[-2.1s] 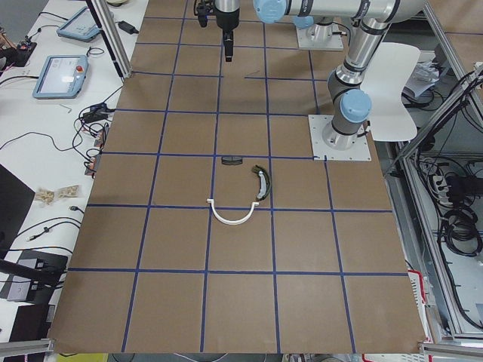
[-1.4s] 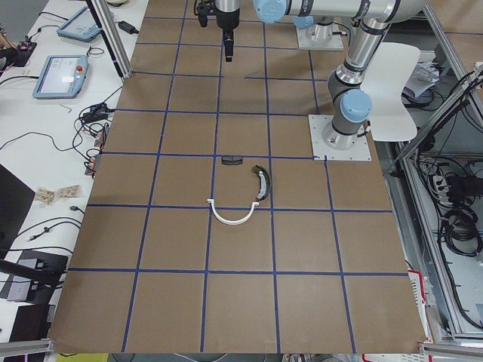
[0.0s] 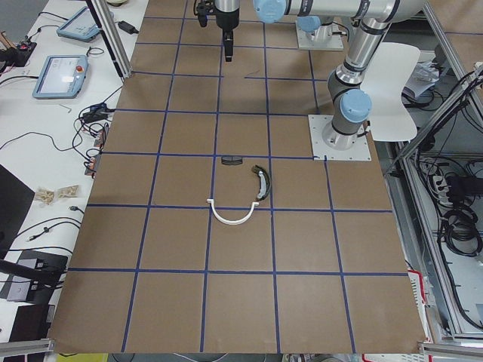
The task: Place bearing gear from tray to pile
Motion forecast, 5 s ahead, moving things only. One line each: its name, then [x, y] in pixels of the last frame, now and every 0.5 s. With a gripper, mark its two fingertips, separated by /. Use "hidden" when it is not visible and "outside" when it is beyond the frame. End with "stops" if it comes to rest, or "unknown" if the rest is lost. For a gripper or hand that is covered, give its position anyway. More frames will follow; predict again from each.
robot's left gripper: [229, 62]/[228, 45] [229, 62]/[228, 45] [229, 62]/[228, 45] [229, 62]/[228, 45] [229, 62]/[228, 45] [228, 61]/[227, 45] [229, 62]/[227, 45] [224, 84]/[223, 68] [219, 99]/[218, 84] [220, 94]/[219, 80] [236, 99]/[235, 86]
robot's right gripper: outside [216, 3]/[216, 2] [220, 37]/[220, 36] [230, 70]/[231, 68] [236, 83]/[236, 82] [229, 77]/[231, 69] [217, 44]/[220, 36] [220, 14]/[218, 6] outside outside outside

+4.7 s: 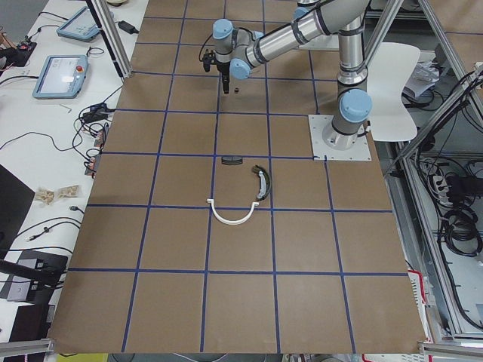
robot's left gripper: [227, 94]/[226, 80] [239, 101]/[238, 88] [237, 98]/[236, 84] [237, 97]/[236, 87] [236, 94]/[235, 90] [230, 96]/[230, 91] [226, 114]/[226, 109] [225, 143]/[225, 138] [228, 162]/[229, 157] [231, 165]/[232, 159] [231, 168]/[232, 162]
robot's right gripper: outside outside outside outside outside outside outside outside outside [217, 3]/[213, 3] [213, 27]/[209, 26]

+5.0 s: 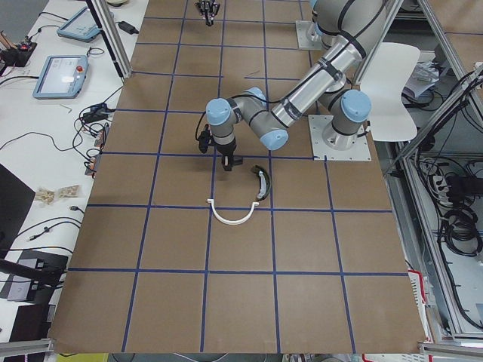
small black bearing gear: [209, 23] [217, 41] [226, 58] [234, 76] [236, 81] [236, 85] stops
robot's left gripper: [231, 168]/[232, 162] [232, 181]/[233, 169] [229, 175]/[230, 157] [227, 158]/[226, 141] [226, 143]/[224, 127] [225, 128]/[223, 112] [230, 102]/[226, 89] [238, 91]/[233, 79] [241, 92]/[237, 80] [240, 95]/[236, 83] [238, 92]/[236, 87]
robot's right gripper: [213, 26]/[209, 26] [219, 55]/[215, 54] [230, 74]/[226, 73] [238, 84]/[233, 83] [239, 83]/[228, 81] [226, 57]/[213, 50] [224, 23]/[220, 16] [233, 0]/outside outside stops

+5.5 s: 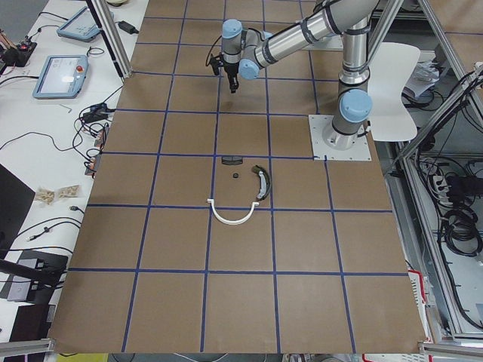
small black bearing gear: [233, 90] hidden hidden hidden [235, 183] stops
robot's left gripper: [233, 93]/[232, 90] [231, 113]/[230, 109] [234, 149]/[234, 145] [238, 177]/[238, 172] [239, 183]/[239, 178] [235, 181]/[235, 176] [232, 184]/[233, 166] [225, 150]/[225, 132] [226, 96]/[222, 80] [233, 70]/[230, 55] [237, 60]/[235, 46]

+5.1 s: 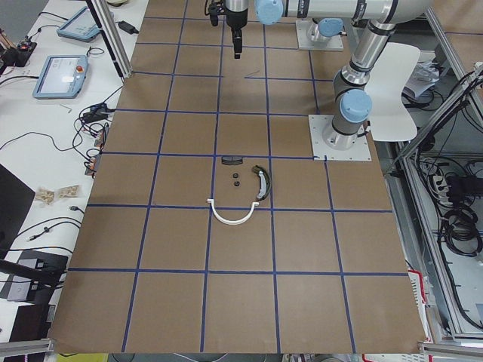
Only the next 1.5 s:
robot's left gripper: [237, 59]/[235, 44] [234, 58]/[234, 43] [228, 54]/[229, 39] [227, 54]/[228, 39]

